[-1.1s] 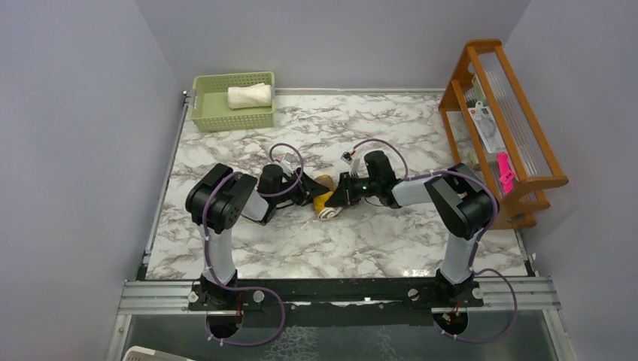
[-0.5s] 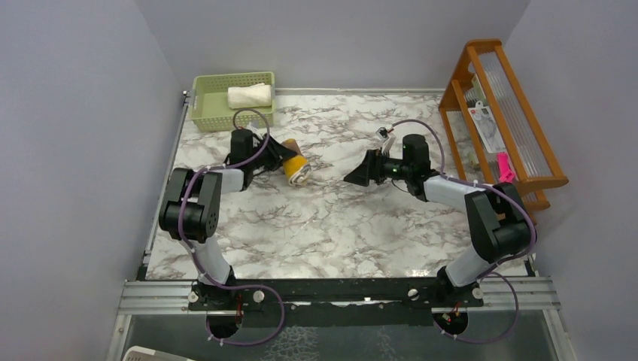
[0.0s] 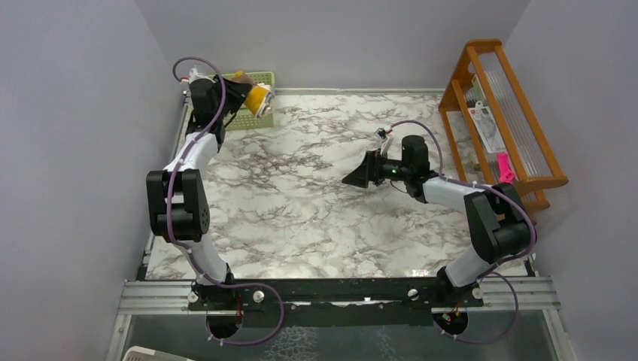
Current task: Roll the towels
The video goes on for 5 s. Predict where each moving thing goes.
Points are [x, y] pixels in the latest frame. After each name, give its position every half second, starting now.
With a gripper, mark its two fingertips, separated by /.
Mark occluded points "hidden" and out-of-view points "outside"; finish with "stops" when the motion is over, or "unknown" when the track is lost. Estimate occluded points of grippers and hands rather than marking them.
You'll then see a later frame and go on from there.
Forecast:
yellow and brown rolled towel: [254, 95] [248, 95] [253, 93] [249, 96] [251, 98] [256, 98] [258, 102] [257, 107] [254, 109] stops
robot's left gripper: [245, 91]/[249, 86] [237, 91]/[238, 86] [250, 94]/[251, 88] [240, 98]/[241, 93] [242, 97]/[243, 92] [243, 100]/[247, 86] [243, 108]/[248, 84] [241, 112]/[245, 86] [236, 104]/[239, 77] [223, 90]/[229, 62] [238, 80]/[251, 74]

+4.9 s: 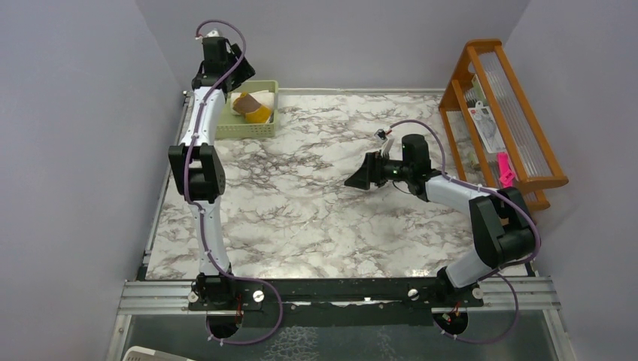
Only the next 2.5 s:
robot's left gripper: [236, 78]/[250, 70] [237, 89]/[247, 87] [238, 111]/[240, 111] [226, 119]/[247, 110] [231, 103]/[254, 99] [266, 141]/[291, 144]
robot's right gripper: [345, 182]/[356, 178] [346, 184]/[357, 179] [346, 183]/[357, 179] [345, 183]/[357, 179] [348, 158]/[366, 154] [364, 148]/[387, 147]

